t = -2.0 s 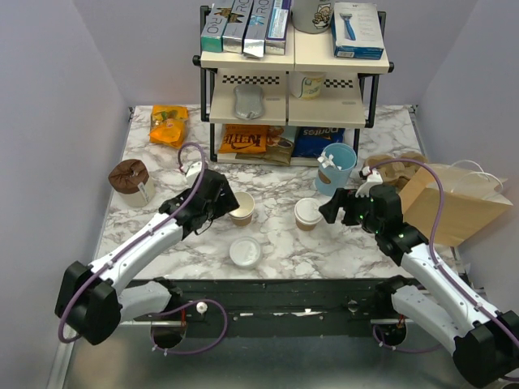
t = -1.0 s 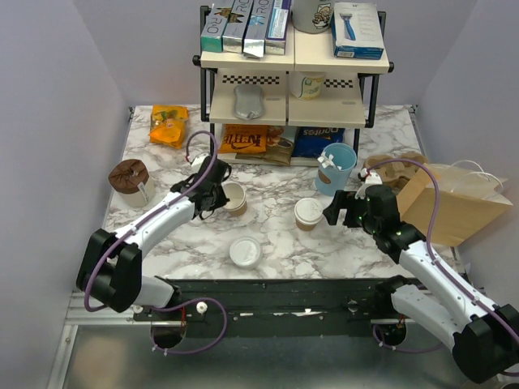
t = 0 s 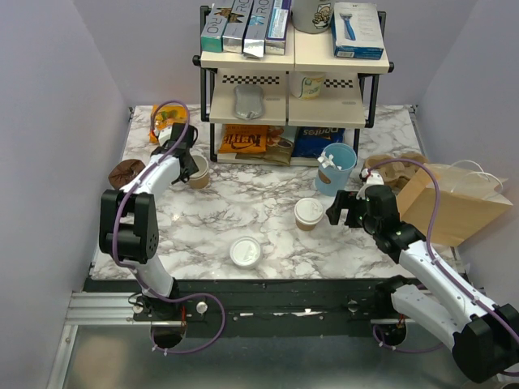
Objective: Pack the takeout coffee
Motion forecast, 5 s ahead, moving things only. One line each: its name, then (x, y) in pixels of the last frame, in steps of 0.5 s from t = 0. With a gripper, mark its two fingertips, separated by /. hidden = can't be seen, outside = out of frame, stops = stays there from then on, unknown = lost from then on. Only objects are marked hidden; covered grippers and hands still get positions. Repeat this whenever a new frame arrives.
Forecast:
white plastic lid: (246, 252) (246, 252) (246, 252) (247, 248) (253, 226) (258, 204) (249, 188) (247, 184) stops
lidded brown coffee cup: (308, 214) (308, 214) (308, 214) (308, 214) (308, 214) (308, 214) (305, 213) (303, 211) (296, 202) (288, 191) (289, 190)
robot's left gripper: (176, 179)/(187, 173) (174, 179)/(197, 164) (225, 246)/(250, 242) (224, 262)/(247, 257) (239, 238)/(260, 232) (237, 204)/(257, 197) (226, 187)/(246, 179) (223, 181)/(246, 173) (220, 182)/(244, 173) (216, 190)/(239, 180) (226, 191)/(249, 184)
robot's right gripper: (328, 211)/(352, 211) (329, 211)/(353, 211) (329, 210)/(352, 210) (329, 210)/(352, 209) (328, 210)/(351, 210) (319, 217)/(340, 215) (308, 210)/(327, 210) (303, 210)/(321, 212) (295, 193)/(309, 196) (287, 177)/(299, 180) (294, 183)/(301, 184)

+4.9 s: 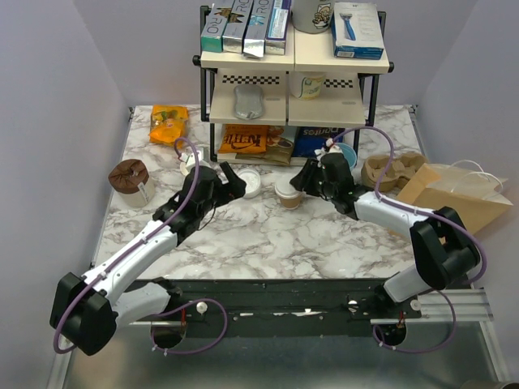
lidded brown coffee cup: (289, 191) (290, 185) (286, 180) stops
robot's left gripper: (221, 191)/(244, 182) (236, 195)/(259, 188) (237, 194)/(260, 188) (237, 195)/(260, 188) (235, 193)/(258, 187) (234, 192)/(257, 187) (236, 192)/(259, 188) (241, 194)/(263, 191) (243, 195)/(266, 191) stops
robot's right gripper: (292, 181)/(301, 184) (296, 178)/(302, 181) (294, 171)/(299, 173) (291, 166)/(305, 174) (294, 176)/(313, 179) (349, 159)/(375, 165) (373, 143)/(396, 155) (366, 160)/(384, 169) (366, 168)/(377, 173) (369, 168)/(376, 171) (375, 166)/(377, 167)

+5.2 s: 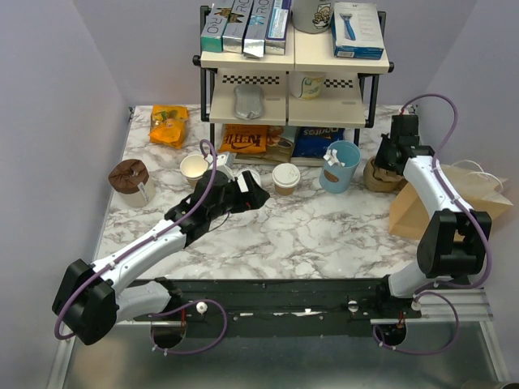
cardboard two-cup carrier: (401, 165) (403, 141) (385, 134) (286, 192) (225, 231) stops
brown paper bag: (450, 203) (450, 203) (450, 203) (450, 203) (450, 203) (450, 203) (450, 203) (450, 203) (455, 198) (454, 166) (416, 121)
robot's left gripper: (246, 197)/(268, 194) (247, 198)/(269, 195) (250, 198)/(271, 196) (195, 216)/(218, 206) (176, 234)/(200, 219) (182, 230)/(206, 216) (197, 222)/(221, 212) (216, 213)/(240, 207) stops
robot's right gripper: (380, 164)/(380, 164) (397, 154)/(397, 154) (356, 130)/(356, 130) (267, 208)/(267, 208) (233, 258)/(230, 248) (274, 172)/(299, 157) (415, 142)/(446, 157) (424, 157)/(449, 171) (438, 170)/(438, 170) (451, 159)/(451, 159) (413, 132)/(413, 132)

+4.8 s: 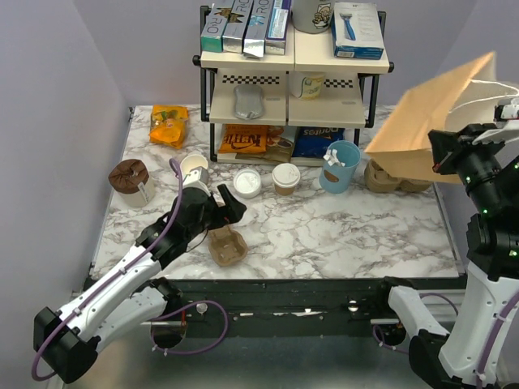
cardboard two-cup carrier: (222, 233) (222, 233) (222, 233) (222, 233) (222, 233) (222, 233) (222, 233) (225, 232) (228, 230) (227, 220) (227, 223)
brown paper bag: (440, 122) (367, 119) (294, 148) (288, 184) (294, 202) (305, 203) (308, 209) stops
robot's left gripper: (221, 212)/(244, 206) (218, 215)/(242, 209) (215, 217)/(239, 210) (198, 231)/(221, 219) (197, 240)/(219, 227) (200, 242)/(222, 229) (203, 247)/(223, 234) (212, 250)/(222, 244) (218, 241)/(220, 240) (216, 232)/(217, 231) (215, 233)/(217, 233)
robot's right gripper: (431, 130)/(431, 130) (389, 153)/(389, 153) (326, 166)/(326, 166) (310, 194)/(310, 194) (312, 208)/(312, 208) (319, 208)/(319, 208) (308, 213)/(325, 190) (298, 200)/(314, 173) (273, 212)/(277, 178) (238, 228)/(239, 197) (228, 238)/(226, 211)

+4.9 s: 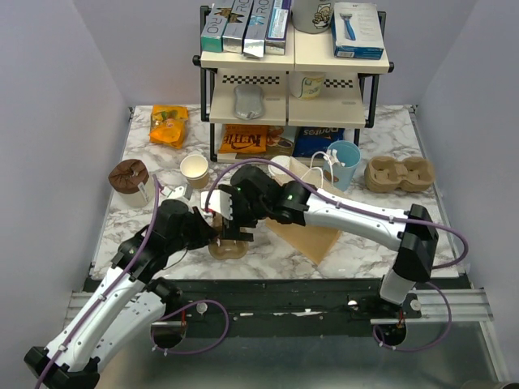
cardboard two-cup carrier: (226, 222) (228, 224) (228, 223) (236, 212) (296, 174) (334, 179) (327, 183) (308, 179) (299, 188) (297, 191) (306, 193)
brown paper bag: (308, 210) (308, 210) (308, 210) (308, 210) (308, 210) (308, 210) (306, 211) (304, 212) (296, 208) stops
robot's left gripper: (215, 233)/(216, 232) (217, 235)/(218, 234) (216, 232)/(218, 232) (199, 224)/(221, 223) (205, 204)/(226, 203) (277, 153)/(299, 163) (284, 173)/(304, 187) (276, 185)/(285, 190) (269, 187)/(276, 188) (266, 188)/(276, 190) (262, 187)/(278, 190)
robot's right gripper: (229, 236)/(228, 208) (226, 237)/(224, 217) (223, 230)/(223, 219) (227, 217)/(229, 205) (292, 154)/(301, 144) (331, 181)/(339, 172) (332, 177)/(340, 170) (306, 174)/(314, 168) (291, 181)/(297, 176) (291, 180)/(296, 179) (309, 186)/(313, 187)

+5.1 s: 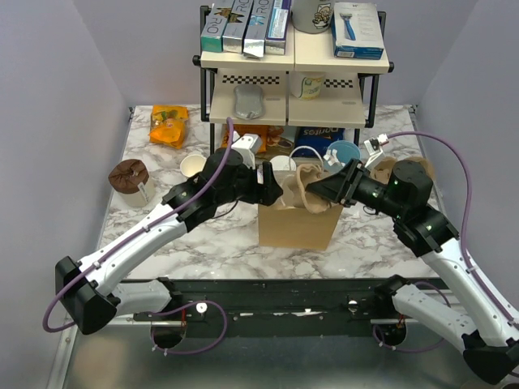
cardboard two-cup carrier: (310, 193) (312, 193) (315, 195) (317, 197) (317, 197) (317, 198) (318, 196) (323, 186) (330, 184) (333, 197) (339, 210)
brown paper bag: (299, 209) (301, 208) (300, 210) (300, 211) (300, 211) (300, 211) (300, 211) (305, 213) (319, 224) (327, 230) (332, 234)
robot's left gripper: (260, 185)/(282, 191) (268, 174)/(286, 195) (285, 177)/(303, 190) (290, 178)/(305, 192) (283, 179)/(294, 190) (292, 175)/(300, 184) (297, 190)/(297, 190) (292, 208)/(292, 208) (313, 217)/(313, 217) (320, 216)/(321, 217) (288, 194)/(307, 219)
robot's right gripper: (309, 185)/(314, 187) (311, 184)/(315, 187) (311, 189)/(314, 192) (313, 191)/(315, 193) (314, 192)/(315, 194) (315, 193)/(316, 195) (316, 191)/(317, 193) (323, 182)/(327, 186) (332, 181)/(339, 184) (337, 194)/(345, 197) (344, 206)/(352, 208)

